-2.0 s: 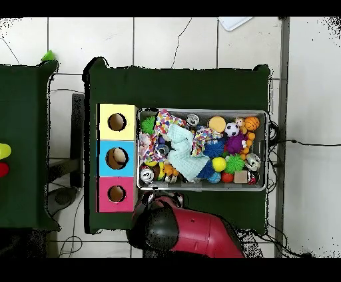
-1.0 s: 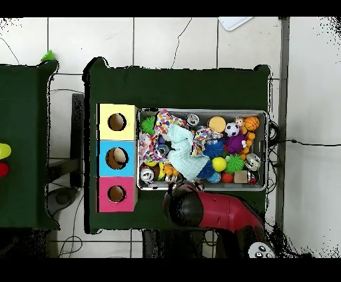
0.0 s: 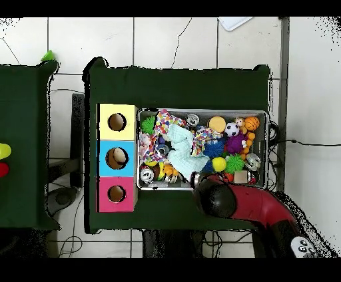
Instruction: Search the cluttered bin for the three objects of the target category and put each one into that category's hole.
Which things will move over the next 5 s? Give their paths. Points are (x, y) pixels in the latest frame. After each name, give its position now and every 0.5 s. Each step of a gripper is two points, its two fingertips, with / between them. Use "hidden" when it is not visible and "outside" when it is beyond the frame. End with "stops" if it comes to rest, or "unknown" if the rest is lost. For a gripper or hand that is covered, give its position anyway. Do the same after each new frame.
gripper: (199, 173)/(210, 173) (209, 159)/(220, 158) (213, 145)/(224, 144) (222, 135)/(233, 134) (234, 130)/(244, 129) (240, 130)/(250, 129) (242, 125)/(252, 123) (242, 119)/(253, 118) (239, 121)/(249, 120) (237, 120)/(247, 118) (236, 118)/(246, 115)

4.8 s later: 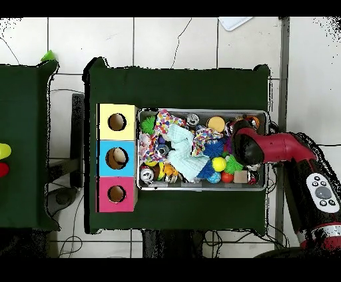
gripper: (236, 117)/(246, 115) (244, 117)/(244, 117) (243, 117)/(243, 117) (244, 131)/(244, 131) (249, 143)/(249, 143) (244, 139)/(256, 138) (245, 130)/(257, 129) (236, 127)/(247, 124) (231, 128)/(241, 125) (234, 131)/(244, 128) (236, 129)/(246, 126)

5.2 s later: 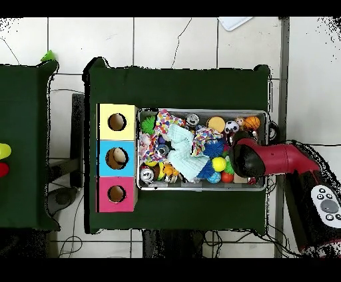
gripper: (236, 128)/(246, 126) (237, 127)/(246, 124) (246, 125)/(256, 123) (252, 124)/(263, 122) (245, 124)/(255, 121) (245, 123)/(255, 120) (245, 123)/(255, 120) (245, 124)/(255, 121) (243, 125)/(253, 122) (240, 125)/(250, 122) (240, 124)/(250, 121)

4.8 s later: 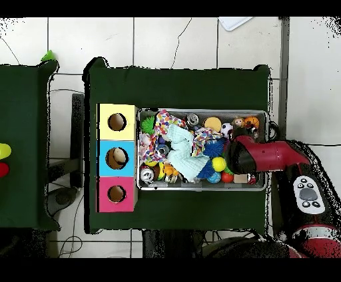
gripper: (240, 125)/(250, 121) (240, 121)/(249, 118) (240, 119)/(250, 117) (240, 117)/(250, 116) (239, 117)/(248, 118) (232, 119)/(241, 121) (231, 121)/(240, 124) (231, 122)/(240, 122) (231, 122)/(240, 122) stops

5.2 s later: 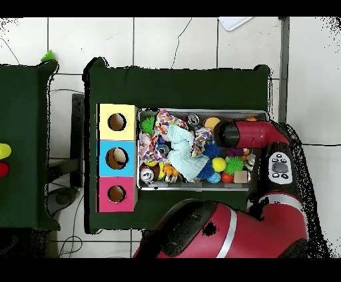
monkey plush toy: hidden hidden hidden hidden (240, 135) (240, 135) (239, 135) (237, 135) (232, 133) (225, 130) (222, 131)
small soccer ball: hidden hidden hidden hidden (227, 135) (226, 135) (226, 135) (224, 134) (220, 133) (214, 132) (211, 133)
wooden cylinder: (212, 125) (212, 125) (212, 125) (213, 125) (213, 125) (213, 125) (212, 125) (211, 125) (207, 125) (201, 124) (199, 124)
small polka-dot cloth: (205, 139) (205, 139) (205, 139) (205, 139) (205, 139) (205, 139) (204, 139) (204, 140) (202, 141) (199, 142) (198, 142)
pale drink can: (253, 162) (253, 162) hidden hidden (256, 170) hidden hidden hidden hidden hidden hidden
gripper: (235, 127)/(244, 126) (239, 128)/(240, 128) (241, 129)/(242, 129) (242, 133)/(243, 133) (243, 131)/(245, 131) (241, 133)/(243, 133) (239, 133)/(240, 133) (238, 133)/(240, 133) (233, 131)/(234, 131) (226, 126)/(227, 126) (223, 128)/(225, 128)

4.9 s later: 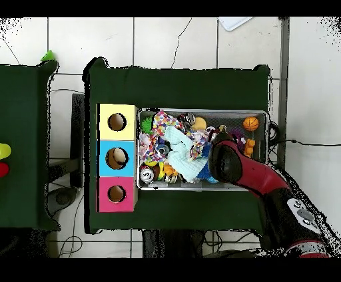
monkey plush toy: (222, 131) (222, 132) (220, 133) (214, 135) (209, 137) (206, 137) (205, 137) (198, 137) (189, 135) (187, 135) (183, 135)
small soccer ball: (212, 133) (211, 133) (209, 134) (211, 127) (212, 123) stops
silver drink can: (186, 120) (186, 120) (185, 120) (185, 120) (185, 120) (185, 120) (185, 120) (184, 120) (180, 119) stops
small polka-dot cloth: (198, 142) (198, 142) (197, 143) (196, 142) (196, 142) (195, 142) (194, 141) (192, 139) (184, 138) (182, 138) (179, 138)
mint green cloth: (183, 155) (183, 155) (183, 155) (183, 155) (182, 155) (181, 155) (181, 155) (179, 154) (175, 154) (174, 154) (171, 154)
blue spiky ball: (210, 151) (210, 151) (210, 151) hidden hidden hidden hidden (208, 146) (203, 143) (201, 142) (199, 141)
large polka-dot cloth: (165, 123) (165, 123) (165, 123) (165, 123) (165, 123) (165, 123) (165, 123) (164, 123) (160, 123) stops
gripper: (223, 128)/(225, 128) (223, 129)/(224, 129) (221, 131)/(222, 131) (218, 131)/(219, 132) (209, 137)/(210, 137) (208, 135)/(209, 135) (209, 135)/(210, 136) (204, 134)/(205, 134) (194, 131)/(195, 132) (190, 133)/(191, 134) (190, 132)/(191, 133)

